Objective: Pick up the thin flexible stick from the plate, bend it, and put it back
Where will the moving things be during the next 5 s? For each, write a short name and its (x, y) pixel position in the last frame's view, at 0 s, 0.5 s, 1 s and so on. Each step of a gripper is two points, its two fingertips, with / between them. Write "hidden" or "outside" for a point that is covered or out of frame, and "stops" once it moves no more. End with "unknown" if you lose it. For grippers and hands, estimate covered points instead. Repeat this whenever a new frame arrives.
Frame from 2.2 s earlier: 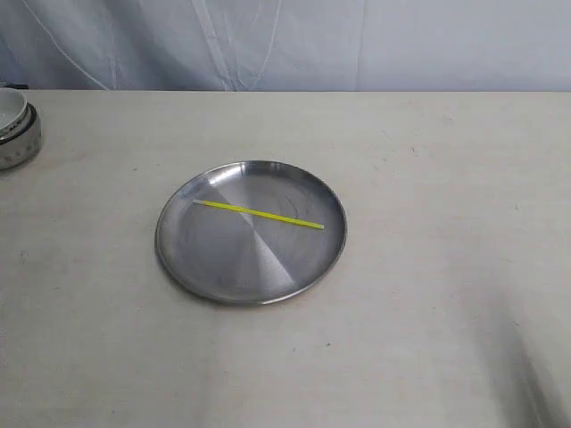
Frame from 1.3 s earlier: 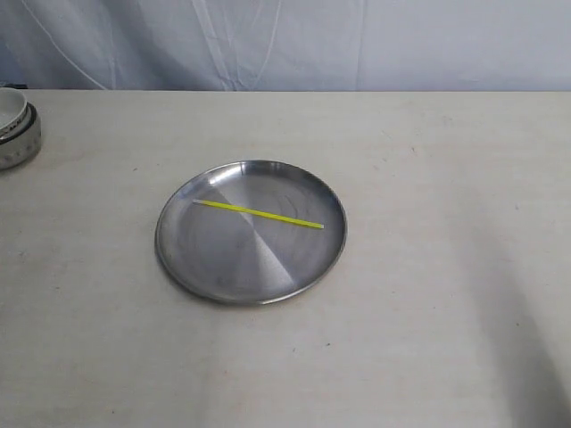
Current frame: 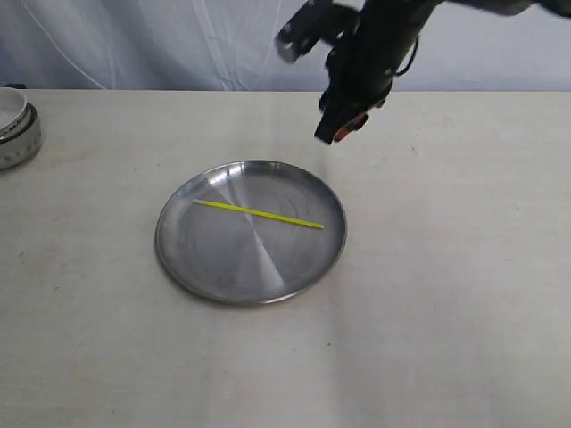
thin yellow flexible stick: (259, 214) (259, 214) (259, 214) (259, 214) (257, 218) (251, 215) (243, 211) (233, 211) (231, 207) (236, 196) (229, 182)
right gripper: (335, 141)/(355, 128) (320, 180)/(336, 166) (305, 219)/(316, 205) (298, 233)/(307, 219) (297, 233)/(302, 225) (290, 231)/(294, 224) (281, 228)/(285, 223) (271, 230)/(275, 225) (269, 230)/(273, 225) (274, 223)/(278, 218) (268, 211)/(272, 206)

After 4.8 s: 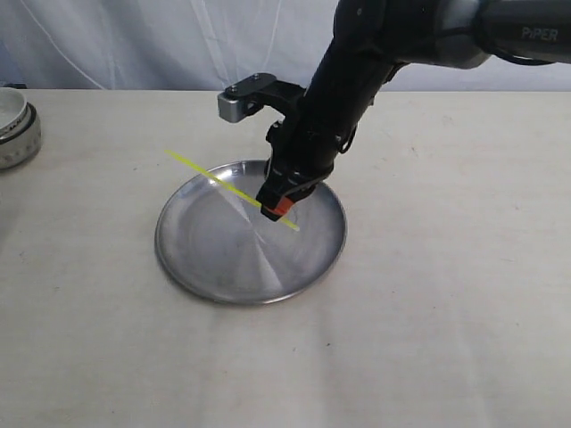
thin yellow flexible stick: (233, 190) (222, 169) (211, 167) (199, 177) (188, 188) (188, 188) (189, 187) (189, 186) (180, 162) (177, 137) (178, 125)
left gripper: outside (125, 87)/(110, 133) (151, 107)/(131, 151) (151, 118)/(139, 144) (151, 129)/(146, 136) (154, 129)/(149, 136) (156, 128)/(151, 135) (155, 128)/(151, 135) (145, 110)/(141, 118) (156, 111)/(152, 118) (161, 113)/(157, 120)
right gripper: (272, 218)/(277, 212) (261, 202)/(266, 196) (250, 202)/(254, 196) (234, 211)/(239, 205) (219, 219)/(224, 213) (200, 224)/(218, 203) (190, 214)/(212, 192) (188, 211)/(197, 198) (179, 186)/(184, 177) (176, 155)/(181, 147) (177, 139)/(182, 132)

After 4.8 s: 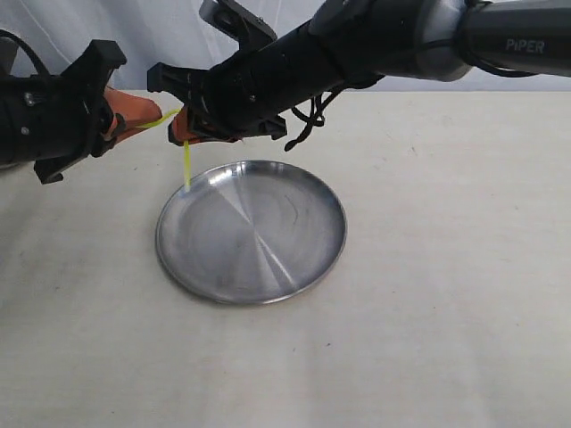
thin yellow flexible stick: (176, 127) (180, 123) (200, 123) (199, 119) (198, 113) (196, 107) (216, 109) (237, 111) (260, 119) (283, 152) (306, 178)
left gripper: (161, 113)/(157, 120) (161, 112)/(157, 119) (187, 117)/(183, 124) (179, 113)/(175, 120) (172, 109)/(168, 116) (165, 101)/(160, 110) (153, 94)/(143, 114) (141, 87)/(126, 117) (130, 81)/(111, 119) (134, 83)/(116, 120) (139, 84)/(120, 121)
right gripper: (174, 141)/(179, 134) (181, 136)/(186, 128) (201, 136)/(205, 129) (199, 130)/(204, 124) (196, 123)/(201, 118) (194, 113)/(200, 109) (213, 121)/(219, 117) (232, 130)/(238, 125) (254, 144)/(260, 139) (283, 179)/(289, 173) (311, 203)/(317, 196)

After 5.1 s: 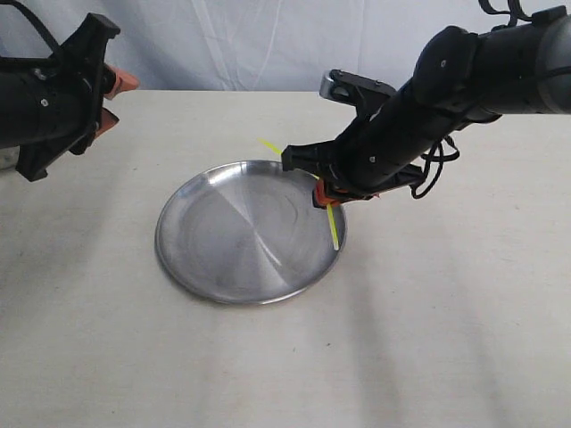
thin yellow flexible stick: (312, 181) (305, 175) (285, 222) stops
left gripper: (138, 84)/(119, 120) (141, 86)/(118, 119) (144, 88)/(119, 119) (94, 102)/(80, 124) (45, 115)/(42, 129) (25, 120)/(27, 131) (25, 121)/(27, 132) (25, 122)/(28, 132) (25, 122)/(28, 132) outside outside
right gripper: (318, 205)/(324, 198) (308, 198)/(314, 191) (283, 195)/(306, 197) (348, 147)/(365, 144) (412, 99)/(425, 91) (495, 73)/(506, 64) outside outside outside outside outside

